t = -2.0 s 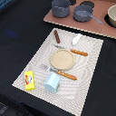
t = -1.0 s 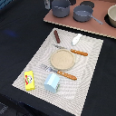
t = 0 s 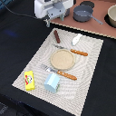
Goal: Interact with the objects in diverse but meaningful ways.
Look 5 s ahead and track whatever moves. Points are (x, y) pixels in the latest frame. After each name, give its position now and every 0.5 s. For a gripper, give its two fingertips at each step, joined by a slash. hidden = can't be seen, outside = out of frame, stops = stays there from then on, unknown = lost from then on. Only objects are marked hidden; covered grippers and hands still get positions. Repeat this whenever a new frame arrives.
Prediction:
brown toy sausage: (57, 37) (57, 37) (57, 37) (57, 37) (57, 37) (57, 37) (57, 37) (53, 36) (43, 35) (34, 37) (30, 40)
gripper: (50, 23)/(62, 18) (50, 29)/(63, 25) (52, 33)/(64, 29) (53, 35)/(65, 31) (53, 37)/(65, 34) (55, 37)/(63, 34) (58, 36)/(60, 35) (53, 36)/(56, 35) (41, 32)/(44, 31) (31, 35)/(34, 35) (28, 38)/(32, 38)

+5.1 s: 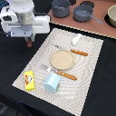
brown toy sausage: (30, 40) (31, 44) (31, 46) (31, 47) stops
gripper: (28, 38)/(32, 38) (29, 42)/(32, 42) (30, 44)/(33, 44) (28, 44)/(35, 44) (26, 42)/(40, 41) (30, 34)/(47, 32) (38, 31)/(56, 28) (43, 32)/(62, 29) (47, 36)/(66, 33) (47, 44)/(67, 41) (44, 51)/(64, 49)

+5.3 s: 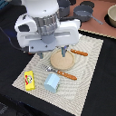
gripper: (42, 55)/(62, 53) (40, 59)/(59, 53) (37, 62)/(55, 54) (35, 65)/(52, 55) (33, 69)/(49, 57) (31, 74)/(44, 60) (33, 77)/(47, 62) (41, 78)/(53, 63) (47, 82)/(58, 67) (50, 90)/(61, 74) (51, 90)/(61, 75)

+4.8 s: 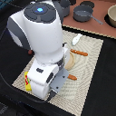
light blue milk carton: hidden hidden hidden hidden hidden hidden hidden (41, 37) (44, 33) (50, 26) (48, 25)
gripper: (51, 90)/(60, 75) (51, 90)/(60, 75) (49, 91)/(59, 77) (51, 89)/(57, 79) (53, 86)/(59, 76) (47, 74)/(54, 64) (41, 60)/(48, 51) (39, 46)/(45, 38) (43, 35)/(48, 27) (48, 29)/(53, 21) (46, 28)/(50, 21)

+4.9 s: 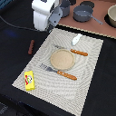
light blue milk carton: (49, 25) (44, 26) (44, 25) (45, 26) (44, 28) (42, 30) stops
gripper: (47, 27)/(52, 21) (43, 29)/(47, 23) (43, 28)/(48, 23) (44, 28)/(51, 24) (42, 32)/(49, 28) (38, 33)/(45, 30) (39, 29)/(50, 23) (40, 21)/(52, 14) (38, 23)/(52, 17) (30, 36)/(46, 29) (26, 48)/(43, 42)

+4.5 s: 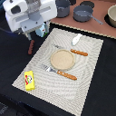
yellow butter box: (29, 81) (29, 81) (29, 81) (29, 81) (29, 81) (29, 81) (29, 81) (28, 82) (26, 83) (29, 81) (43, 67)
gripper: (30, 36)/(46, 29) (26, 48)/(43, 42) (26, 57)/(44, 50) (25, 68)/(43, 61) (20, 74)/(38, 68) (18, 76)/(36, 71) (16, 78)/(34, 73) (19, 78)/(31, 74) (21, 77)/(28, 75) (24, 76)/(32, 75) (38, 60)/(47, 59)

